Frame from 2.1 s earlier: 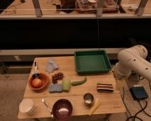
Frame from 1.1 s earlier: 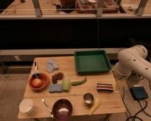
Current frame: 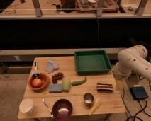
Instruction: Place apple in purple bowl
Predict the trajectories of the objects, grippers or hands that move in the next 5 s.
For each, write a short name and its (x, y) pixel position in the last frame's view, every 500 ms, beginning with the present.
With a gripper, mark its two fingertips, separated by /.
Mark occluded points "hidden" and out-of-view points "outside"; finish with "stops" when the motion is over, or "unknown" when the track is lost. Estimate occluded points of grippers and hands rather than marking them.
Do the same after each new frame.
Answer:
robot's right gripper: (117, 88)/(112, 70) (117, 88)/(112, 70) (112, 85)/(107, 68) (96, 83)/(90, 67) (81, 85)/(72, 70) (80, 86)/(72, 70) (79, 85)/(70, 69) (64, 81)/(57, 65) (55, 79)/(50, 63) (55, 79)/(50, 63) (52, 83)/(47, 68)

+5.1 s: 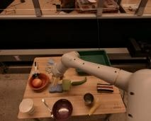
robot's right gripper: (51, 84)/(46, 69) (47, 84)/(44, 73) (44, 84)/(40, 74) (42, 84)/(39, 74) (41, 84)/(38, 74) (41, 84)/(37, 74) (41, 85)/(37, 75) (41, 86)/(37, 76) (41, 85)/(37, 76) (41, 86)/(37, 76) (41, 86)/(37, 77)

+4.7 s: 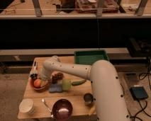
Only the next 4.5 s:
apple: (38, 83) (38, 83) (38, 82) (40, 79) (44, 78) (48, 85) (58, 91) (61, 98) (63, 103) (62, 107)
robot's right gripper: (41, 86)/(37, 77) (41, 84)/(38, 79) (40, 83)/(38, 78) (41, 76)/(39, 71) (46, 77)/(44, 72) (50, 84)/(47, 79) (61, 90)/(56, 85) (64, 98)/(58, 95) (67, 103)/(54, 95) (69, 104)/(52, 94)

